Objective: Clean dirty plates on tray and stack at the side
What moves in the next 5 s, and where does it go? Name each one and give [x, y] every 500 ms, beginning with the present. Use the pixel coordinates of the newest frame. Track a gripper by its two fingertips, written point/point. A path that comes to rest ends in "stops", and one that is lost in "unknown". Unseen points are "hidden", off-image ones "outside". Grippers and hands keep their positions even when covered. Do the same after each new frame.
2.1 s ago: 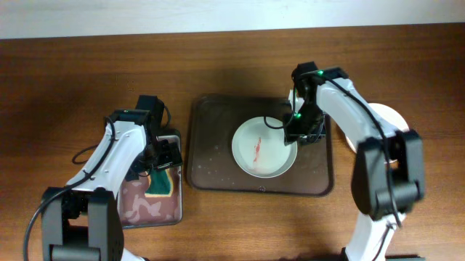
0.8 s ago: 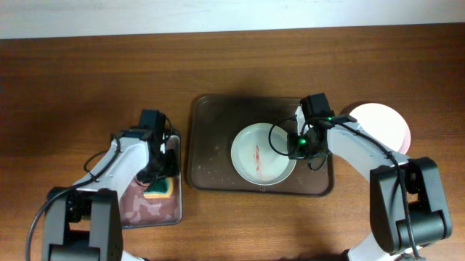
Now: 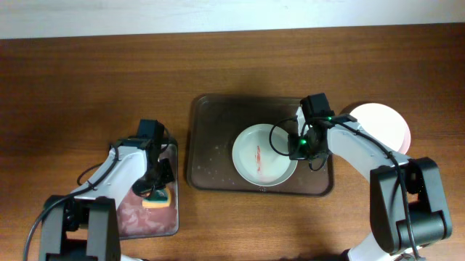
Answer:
pale green-white plate: [265, 154] [265, 154] [264, 155] [265, 155] [270, 153] [270, 154] [259, 155] [259, 155] [265, 156] [279, 144] [294, 117]
green and yellow sponge: [157, 189] [175, 163] [229, 148] [269, 153] [265, 156] [275, 160] [242, 151] [203, 133] [161, 156] [154, 188] [153, 187]
robot's left gripper: [158, 186]/[159, 185] [157, 161]/[157, 161] [258, 140]/[258, 140] [254, 165]/[254, 165] [270, 156]/[270, 156] [277, 163]/[277, 163] [241, 150]/[241, 150] [218, 131]/[218, 131] [142, 170]/[142, 170] [132, 194]/[164, 178] [132, 194]/[164, 178]
robot's right gripper: [295, 153]/[295, 153] [296, 153]/[296, 153] [293, 154]/[293, 154] [289, 157]/[289, 157] [299, 153]/[299, 153] [298, 154]/[298, 154] [290, 157]/[290, 157] [290, 157]/[290, 157] [291, 158]/[291, 158] [318, 122]/[318, 122] [312, 112]/[312, 112]

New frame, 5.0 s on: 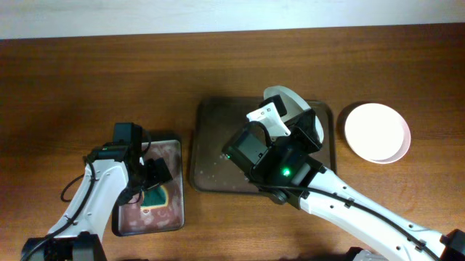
pale green-white plate: [294, 117] [294, 117] [295, 116] [341, 122] [385, 131] [377, 131] stops
robot's left gripper: [132, 194]/[164, 178] [132, 194]/[164, 178] [132, 194]/[164, 178] [132, 194]/[164, 178] [133, 194]/[164, 178] [133, 194]/[164, 178] [133, 194]/[164, 178] [133, 194]/[164, 177] [133, 194]/[164, 177] [103, 166]/[141, 151] [114, 167]/[151, 161]
robot's right gripper: [311, 112]/[311, 112] [312, 111]/[312, 111] [313, 110]/[314, 110] [391, 119]/[391, 119] [399, 147]/[407, 160] [320, 143]/[358, 130] [345, 163]/[394, 151] [330, 159]/[371, 154] [325, 159]/[364, 154] stops

